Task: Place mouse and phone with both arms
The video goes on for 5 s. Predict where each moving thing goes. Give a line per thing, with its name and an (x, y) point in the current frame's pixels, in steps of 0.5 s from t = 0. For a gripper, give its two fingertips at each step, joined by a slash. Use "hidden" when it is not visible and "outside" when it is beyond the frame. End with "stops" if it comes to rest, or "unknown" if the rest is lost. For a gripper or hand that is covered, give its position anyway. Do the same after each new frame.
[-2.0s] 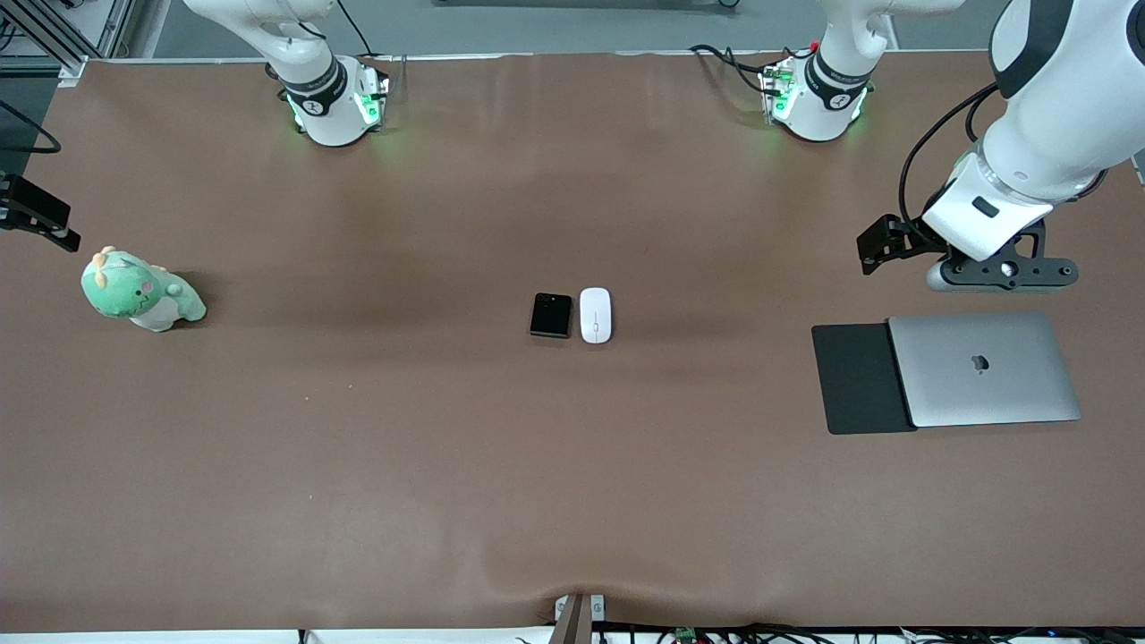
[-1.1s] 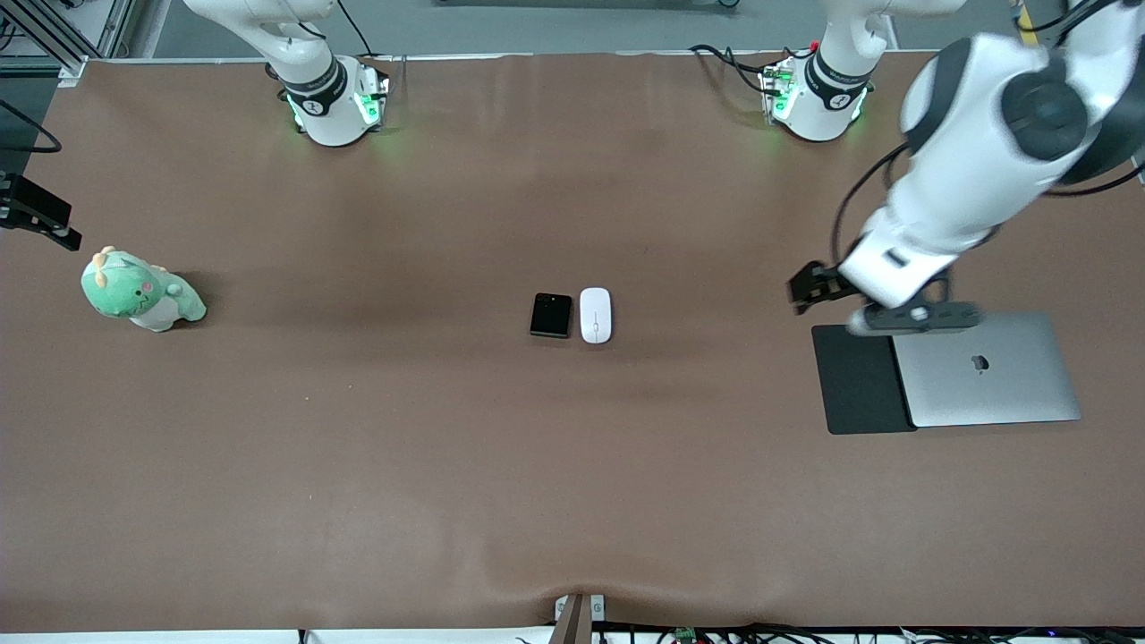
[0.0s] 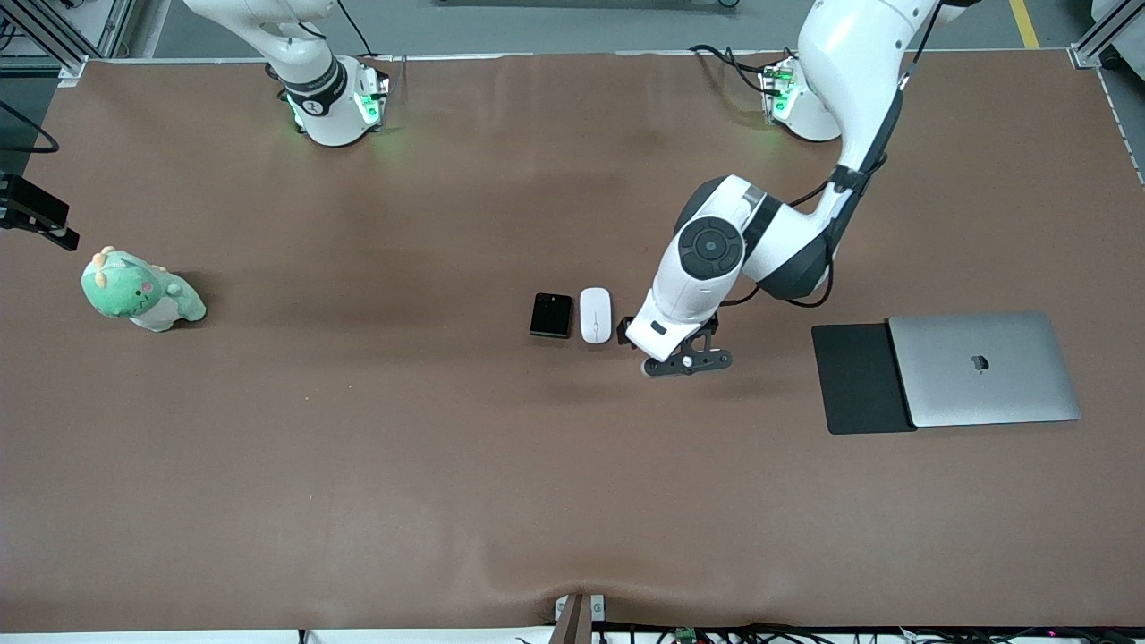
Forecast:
white computer mouse: (596, 315) hidden hidden hidden hidden hidden hidden hidden hidden (843, 333) (866, 359)
robot's left gripper: (634, 343)/(685, 337) (594, 344)/(642, 336) (574, 337)/(620, 331) (570, 331)/(615, 326) (575, 325)/(620, 320) (576, 323)/(612, 318) (582, 321)/(611, 317) (616, 317)/(646, 313) (716, 325)/(747, 323) (833, 339)/(866, 340) (853, 360)/(885, 363)
robot's right gripper: outside/(74, 244) outside/(73, 244) outside/(72, 244) outside/(72, 244) outside/(72, 244) outside/(73, 244) outside/(73, 244) outside/(73, 244) (17, 254)/(98, 244) (167, 266)/(238, 251) (354, 285)/(417, 276)

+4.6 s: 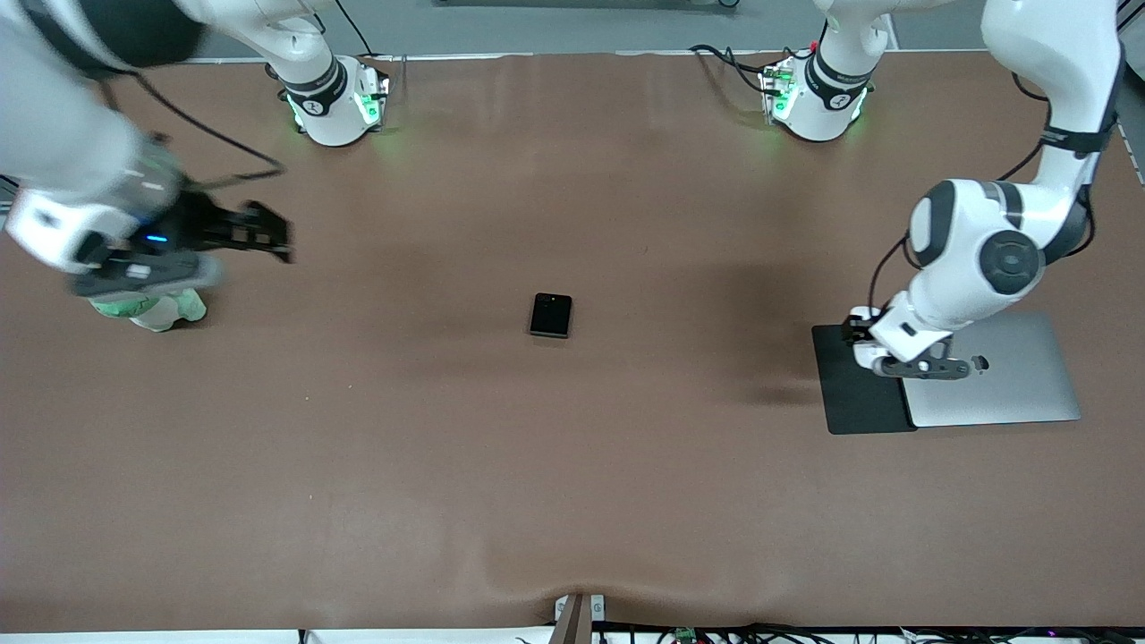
white computer mouse: (864, 336) (866, 363) (866, 377) stops
small black phone: (551, 315) (551, 315) (551, 315) (551, 315) (551, 315) (551, 315) (551, 315) (551, 315) (535, 319) (497, 327) (345, 336)
robot's left gripper: (848, 341)/(881, 342) (850, 366)/(881, 369) (851, 381)/(880, 383) (844, 380)/(877, 382) (858, 382)/(908, 387) (894, 349)/(954, 356) (913, 303)/(980, 312) (914, 271)/(986, 281) (904, 261)/(975, 270) stops
robot's right gripper: (209, 269)/(279, 256) (378, 290)/(439, 282) (469, 309)/(520, 306) (492, 324)/(538, 325) (525, 300)/(569, 304) (526, 306)/(571, 305) (524, 310)/(568, 312) (530, 308)/(574, 311) (532, 316)/(568, 318) (474, 329)/(515, 333) (322, 332)/(368, 331)

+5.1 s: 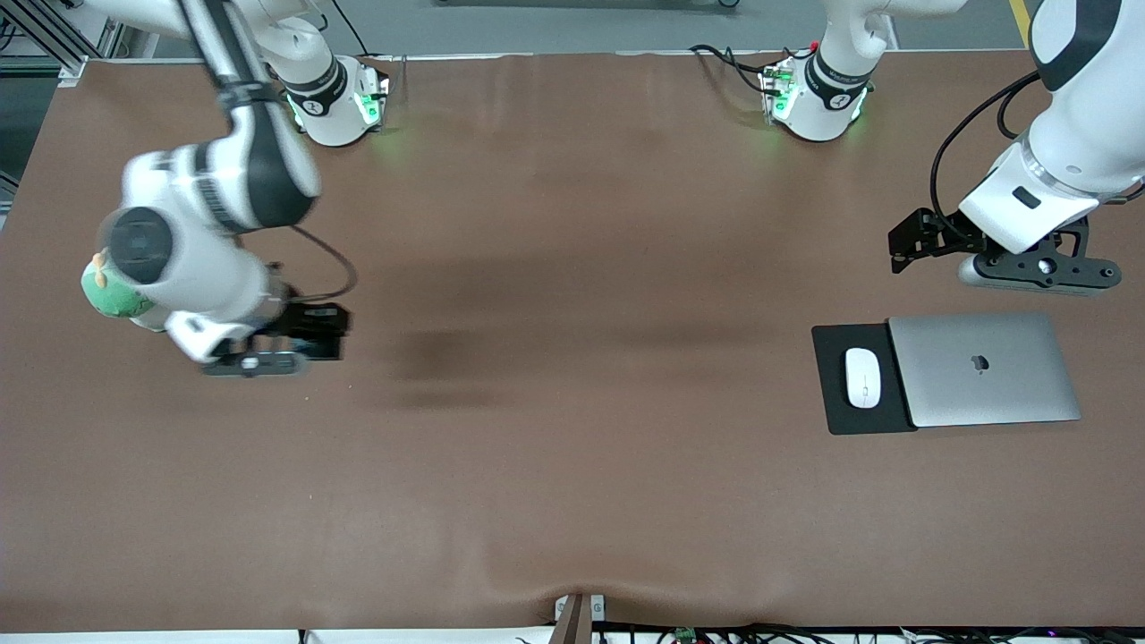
small black phone: (318, 336) (238, 333) (223, 324) (223, 312) (228, 303) (245, 304) (252, 304) stops
robot's right gripper: (293, 332)/(339, 330) (212, 329)/(254, 327) (204, 323)/(243, 321) (206, 313)/(243, 311) (210, 300)/(246, 299) (227, 303)/(262, 301) (234, 303)/(269, 301) (234, 299)/(271, 298) (204, 310)/(249, 307) (86, 291)/(144, 286) (83, 291)/(148, 290)

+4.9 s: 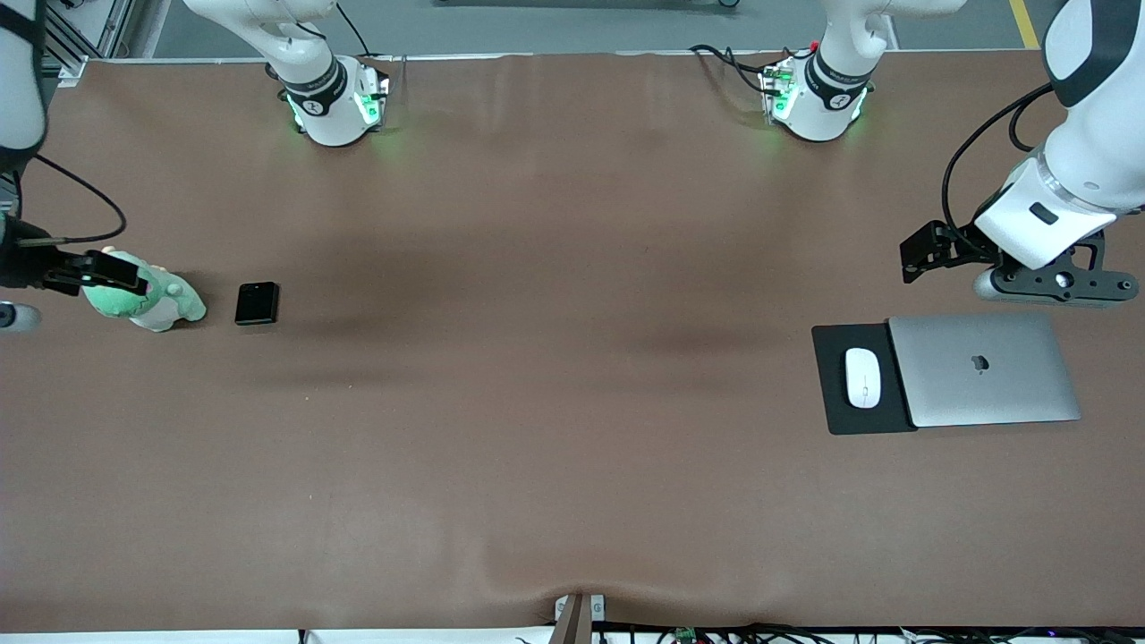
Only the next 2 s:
robot's right gripper: (79, 289)/(142, 288) (20, 268)/(97, 267) (18, 270)/(96, 268) (36, 268)/(111, 265) (35, 267)/(111, 263)

